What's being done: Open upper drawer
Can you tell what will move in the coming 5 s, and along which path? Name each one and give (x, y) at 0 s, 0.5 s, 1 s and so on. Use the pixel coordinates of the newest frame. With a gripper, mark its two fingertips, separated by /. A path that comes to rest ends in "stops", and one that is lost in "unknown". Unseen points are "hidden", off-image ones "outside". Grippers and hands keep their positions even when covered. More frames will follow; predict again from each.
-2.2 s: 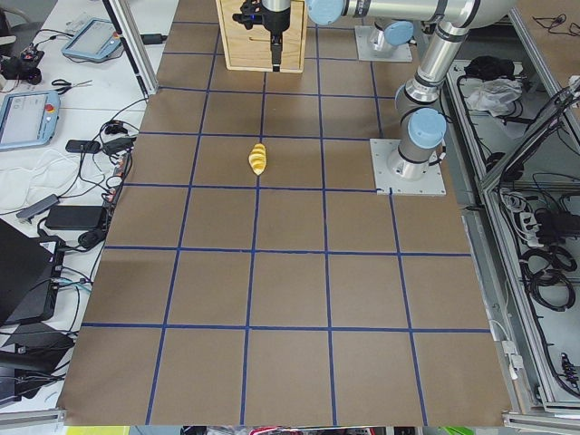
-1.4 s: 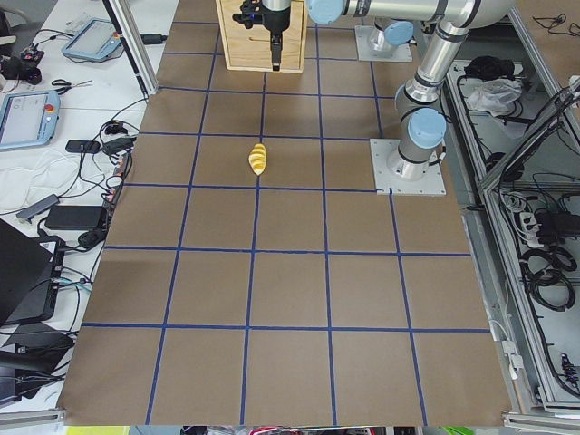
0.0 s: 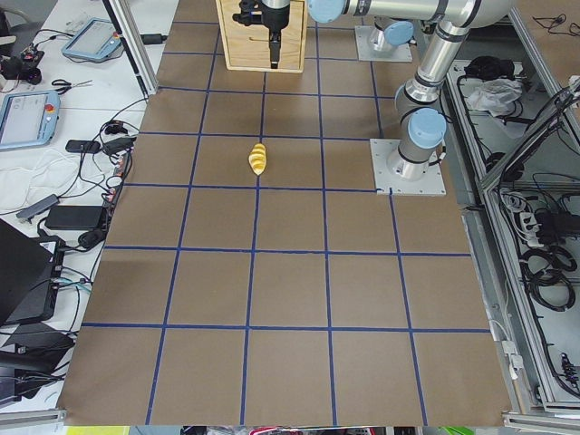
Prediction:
black robot gripper: (275, 69)/(275, 65) (268, 66)/(269, 62) (264, 59)/(265, 55) (260, 51)/(261, 48) (257, 44)/(257, 40) (257, 40)/(258, 36) stops

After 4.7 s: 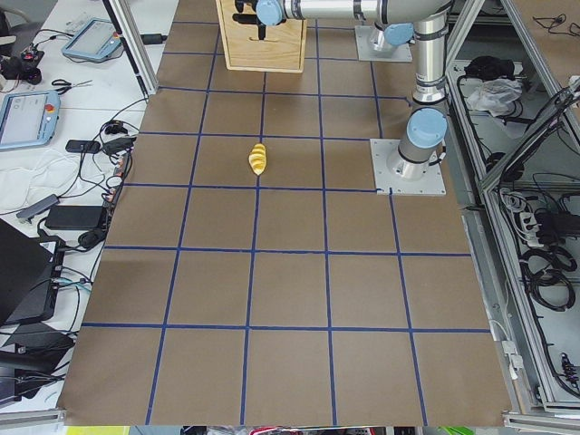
black robot gripper: (262, 40)/(262, 36) (261, 41)/(262, 37) (260, 42)/(261, 38) (259, 44)/(259, 40) (257, 46)/(257, 42) (254, 48)/(255, 45) (253, 50)/(254, 47) (254, 52)/(254, 49) (252, 56)/(253, 52) stops

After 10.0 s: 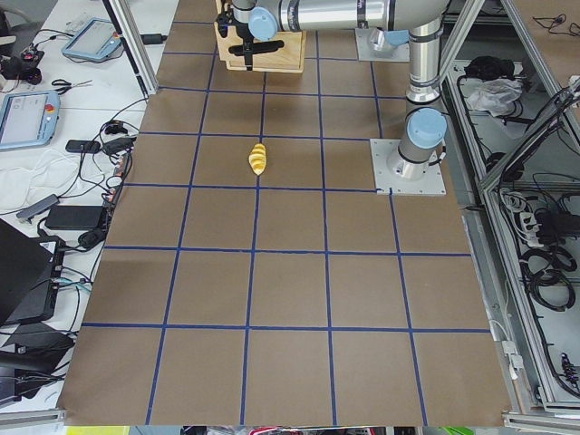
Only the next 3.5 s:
black robot gripper: (249, 71)/(249, 67) (248, 72)/(248, 69) (248, 73)/(248, 69) (252, 69)/(252, 65) (255, 65)/(255, 61) (257, 69)/(256, 65) (258, 74)/(257, 70) (259, 79)/(258, 74)

